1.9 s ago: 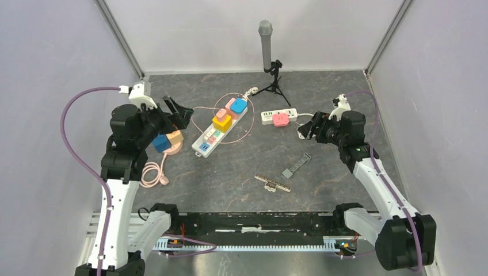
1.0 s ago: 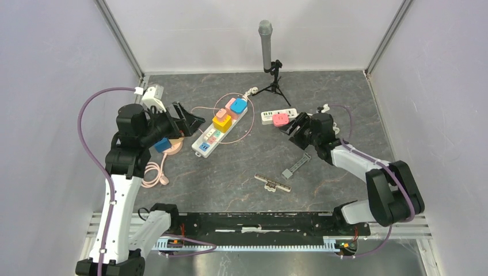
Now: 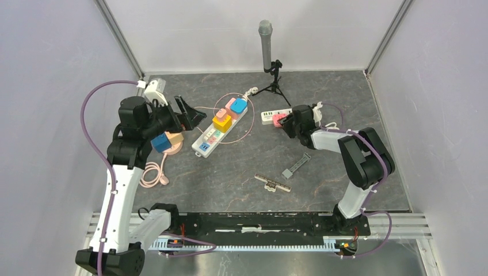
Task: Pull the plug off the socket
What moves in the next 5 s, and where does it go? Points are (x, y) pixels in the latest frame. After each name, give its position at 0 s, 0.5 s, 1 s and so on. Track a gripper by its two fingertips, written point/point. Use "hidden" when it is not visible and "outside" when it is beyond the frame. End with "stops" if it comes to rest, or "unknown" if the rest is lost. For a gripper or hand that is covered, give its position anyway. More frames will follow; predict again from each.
flat pink plug adapter: (281, 120) (280, 119) (280, 117) (280, 115) (280, 121) (280, 131) (281, 139) (281, 138) stops
small white power strip: (279, 116) (279, 115) (279, 113) (279, 112) (278, 118) (277, 128) (276, 135) stops
robot's left gripper: (187, 116)/(205, 114) (194, 115)/(209, 115) (205, 117)/(217, 115) (204, 118)/(216, 116) (216, 121)/(227, 120) (246, 134)/(260, 133) (261, 133)/(274, 133) (257, 140)/(267, 142) stops
robot's right gripper: (280, 120)/(284, 127) (287, 131)/(288, 132) (278, 121)/(287, 131) (276, 117)/(279, 122) (282, 121)/(283, 122) (280, 141)/(281, 142) (280, 143)/(282, 145) (280, 140)/(286, 146) (283, 139)/(285, 142) (281, 135)/(284, 142) (280, 136)/(280, 137)

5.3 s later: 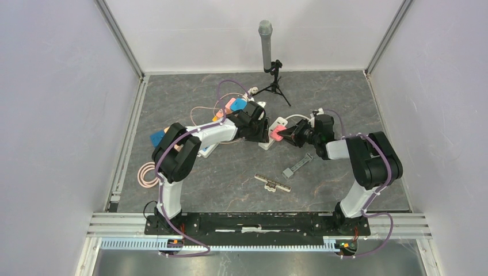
flat pink plug adapter: (279, 133) (279, 130) (289, 124) (318, 133) (332, 147) (333, 150) (334, 151) hidden hidden hidden hidden
robot's left gripper: (258, 140)/(268, 141) (259, 140)/(267, 141) (258, 140)/(266, 142) (253, 124)/(267, 128) (215, 120)/(238, 123) (202, 125)/(226, 127) (183, 126)/(204, 120) (189, 118)/(206, 111) (190, 85)/(209, 79) (207, 90)/(223, 84) (214, 98)/(227, 92)
robot's right gripper: (279, 134)/(280, 135) (278, 129)/(279, 131) (283, 128)/(284, 129) (324, 127)/(325, 129) (330, 147)/(331, 150) (329, 143)/(338, 156) (329, 138)/(341, 148) (286, 136)/(298, 138) (247, 117)/(258, 123) (236, 106)/(243, 113) (241, 110)/(242, 112)

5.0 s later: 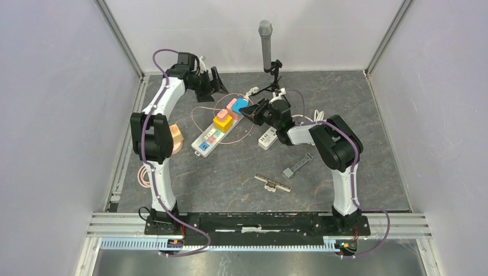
flat blue plug adapter: (239, 106) (241, 107) (243, 109) (244, 109) (246, 107) (261, 105) (301, 108) (335, 120) (341, 130) hidden hidden
robot's left gripper: (214, 99)/(227, 93) (222, 121)/(233, 112) (226, 117)/(234, 109) (226, 118)/(233, 112) (227, 118)/(234, 112) (226, 115)/(235, 109) (217, 93)/(231, 86) (191, 89)/(209, 81) (174, 96)/(190, 85) (178, 101)/(193, 90) (194, 105)/(206, 94)
robot's right gripper: (241, 110)/(242, 112) (245, 114)/(246, 116) (242, 109)/(246, 115) (244, 113)/(244, 113) (244, 111)/(244, 112) (260, 98)/(261, 99) (299, 109)/(300, 111) (336, 121)/(336, 123) (336, 127)/(340, 136) (341, 126)/(349, 140) (290, 106)/(304, 107)

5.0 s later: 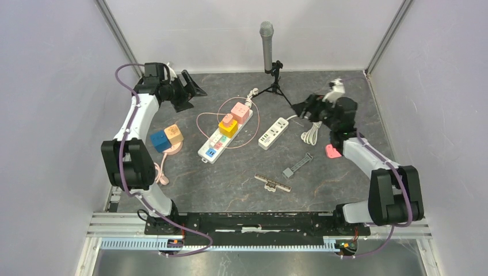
small pink charger with cable: (227, 120) (227, 120) (227, 120) (227, 120) (228, 119) (227, 119) (227, 104) (244, 94) (285, 111) (320, 131) (322, 139)
robot's left gripper: (193, 105)/(206, 94) (203, 126)/(212, 117) (216, 126)/(221, 120) (219, 128)/(222, 125) (219, 129)/(222, 126) (219, 129)/(221, 127) (219, 128)/(221, 127) (217, 128)/(220, 125) (207, 122)/(220, 113) stops
robot's right gripper: (292, 106)/(305, 107) (232, 118)/(244, 107) (228, 124)/(238, 112) (224, 123)/(231, 113) (225, 121)/(230, 114) (224, 122)/(229, 115) (225, 114)/(230, 108) (235, 96)/(242, 89) (294, 94)/(303, 92) (318, 127)/(326, 130) (318, 134)/(327, 137)

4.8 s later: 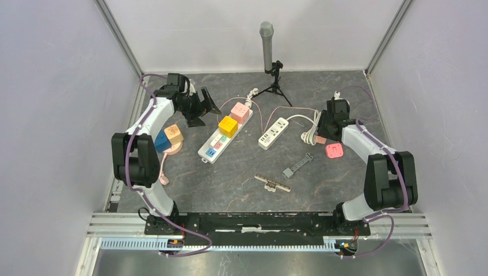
yellow cube adapter: (228, 127) (228, 127) (228, 127) (228, 127) (228, 127) (227, 127) (227, 127) (227, 127) (227, 124) (226, 107) (244, 137)
robot's left gripper: (205, 124)/(220, 113) (205, 124)/(220, 113) (204, 126)/(218, 116) (204, 137)/(215, 130) (206, 144)/(216, 138) (204, 145)/(214, 140) (205, 145)/(213, 141) (205, 145)/(214, 142) (205, 145)/(214, 142) (205, 144)/(214, 140) (203, 119)/(218, 113)
robot's right gripper: (318, 133)/(327, 135) (317, 129)/(332, 134) (276, 114)/(293, 109) (224, 141)/(235, 126) (219, 127)/(231, 114) (226, 132)/(236, 121) (226, 131)/(234, 122) (225, 130)/(234, 121) (226, 130)/(234, 121) (223, 107)/(233, 97) (243, 143)/(250, 132)

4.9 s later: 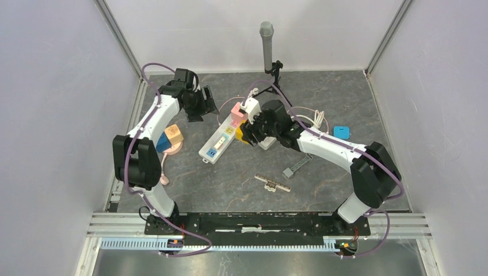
long power strip with coloured sockets: (226, 136) (226, 136) (226, 136) (226, 136) (226, 136) (226, 137) (225, 138) (224, 140) (222, 148) (220, 153) (221, 153)
yellow cube adapter: (244, 133) (245, 165) (246, 174) stops
pink cube adapter: (240, 113) (240, 113) (240, 113) (241, 113) (240, 113) (239, 114) (239, 115) (239, 116) (236, 123) stops
robot's left gripper: (203, 119)/(219, 113) (202, 124)/(219, 117) (201, 126)/(219, 118) (200, 126)/(218, 119) (209, 136)/(226, 129) (208, 138)/(225, 131) (209, 141)/(224, 135) (209, 141)/(223, 136) (212, 140)/(224, 135) (216, 140)/(224, 137) (217, 140)/(223, 137)
robot's right gripper: (242, 138)/(250, 127) (246, 170)/(249, 159) (247, 178)/(250, 165) (237, 158)/(245, 142) (231, 112)/(246, 100) (235, 119)/(249, 107) (233, 118)/(245, 105) (233, 115)/(242, 107) (231, 129)/(239, 120) stops

